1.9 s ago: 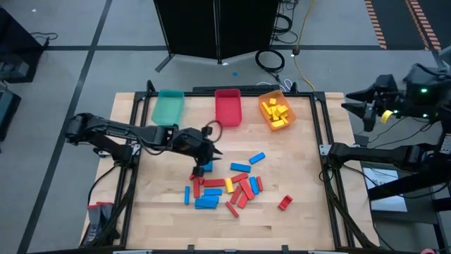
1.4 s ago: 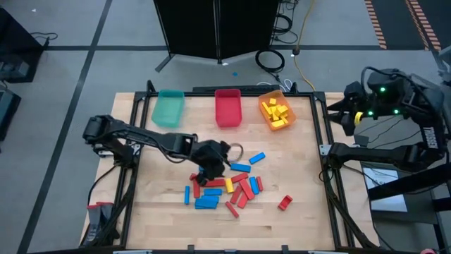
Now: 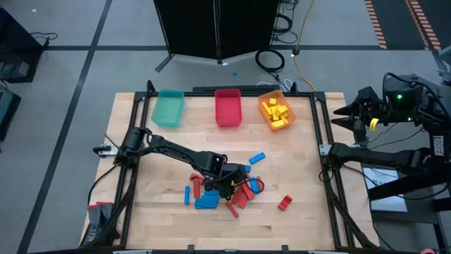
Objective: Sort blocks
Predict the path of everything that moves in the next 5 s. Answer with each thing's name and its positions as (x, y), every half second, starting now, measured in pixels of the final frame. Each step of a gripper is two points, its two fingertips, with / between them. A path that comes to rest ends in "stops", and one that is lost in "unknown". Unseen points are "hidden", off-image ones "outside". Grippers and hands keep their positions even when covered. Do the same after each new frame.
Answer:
yellow block: hidden hidden hidden hidden hidden (273, 95) (275, 96) (274, 98) (273, 101) (271, 103) (270, 104)
robot's left gripper: (235, 182)/(226, 185) (234, 183)/(224, 187) (233, 185)/(225, 188) (234, 182)/(229, 185) (257, 145)/(255, 152) (273, 88)/(276, 93) (275, 96)/(279, 100) (272, 99)/(276, 101) (268, 95)/(277, 101) (282, 94)/(288, 105) (244, 89)/(244, 107)
robot's right gripper: (329, 122)/(331, 114) (329, 122)/(331, 114) (329, 122)/(331, 114) (329, 122)/(331, 114) (329, 121)/(331, 113) (329, 121)/(331, 113) (328, 120)/(331, 112) (328, 119)/(330, 111) (328, 119)/(330, 111) (328, 119)/(330, 111) (316, 120)/(317, 113)

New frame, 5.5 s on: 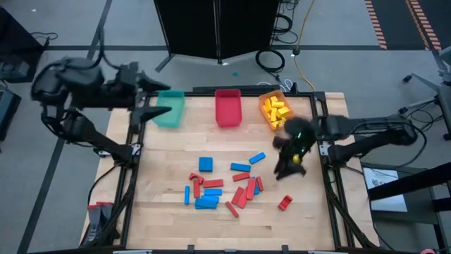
red arch block: (285, 202) (285, 202) (285, 202) (285, 202) (284, 202) (258, 163) (243, 111) (232, 110) (231, 115) stops
robot's left gripper: (169, 87)/(170, 106) (159, 97)/(161, 116) (160, 98)/(161, 118) (159, 97)/(161, 116) (159, 97)/(161, 116) (139, 85)/(141, 104) (164, 106)/(169, 122) (173, 118)/(178, 131) stops
robot's right gripper: (276, 180)/(274, 174) (290, 199)/(294, 191) (288, 197)/(293, 190) (289, 200)/(293, 195) (289, 198)/(289, 197) (262, 164)/(262, 164) (249, 104)/(249, 104) (235, 107)/(235, 106) (228, 103)/(233, 98) (245, 153)/(245, 146) (266, 168)/(272, 162)

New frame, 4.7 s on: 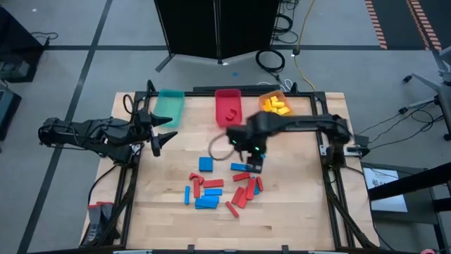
robot's right gripper: (256, 164)/(257, 156) (260, 176)/(267, 171) (259, 185)/(265, 181) (256, 187)/(262, 184) (259, 185)/(261, 184) (256, 168)/(257, 168) (246, 132)/(247, 131) (232, 110)/(233, 109) (225, 104)/(226, 104) stops

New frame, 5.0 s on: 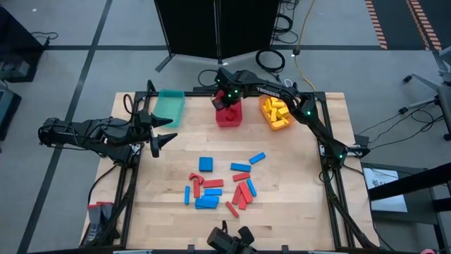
robot's right gripper: (225, 106)/(226, 105) (222, 107)/(226, 105) (219, 130)/(221, 126) (231, 167)/(233, 160) (243, 180)/(247, 173) (238, 187)/(246, 178) (239, 188)/(248, 180) (239, 192)/(248, 185) stops

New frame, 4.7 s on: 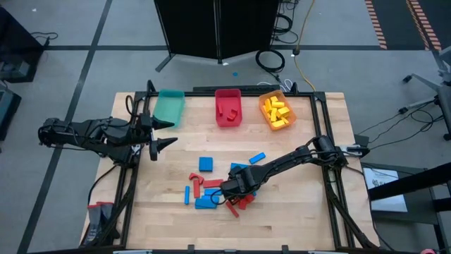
long red block: (246, 193) (246, 193) (247, 191) (245, 182) (244, 162) (240, 143) (237, 121) (237, 101) (233, 99) (230, 104) (230, 104)
robot's right gripper: (242, 190)/(246, 187) (242, 192)/(246, 188) (242, 190)/(247, 187) (241, 180)/(245, 177) (239, 162)/(243, 159) (236, 142)/(240, 139) (233, 121)/(237, 118) (234, 99)/(238, 97) (225, 101)/(229, 100) (224, 106)/(227, 105) (224, 105)/(228, 104)

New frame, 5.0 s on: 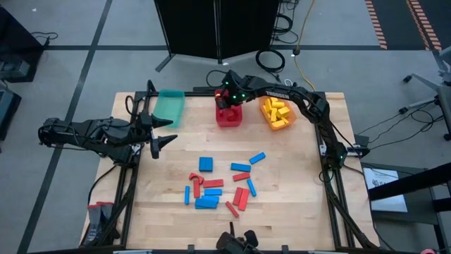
robot's right gripper: (224, 105)/(228, 104) (220, 105)/(224, 104) (226, 137)/(226, 134) (243, 176)/(242, 170) (248, 175)/(248, 167) (240, 176)/(239, 169) (239, 182)/(238, 174) (239, 181)/(239, 174) (241, 178)/(241, 176) (226, 159)/(226, 157) (225, 127)/(225, 126)

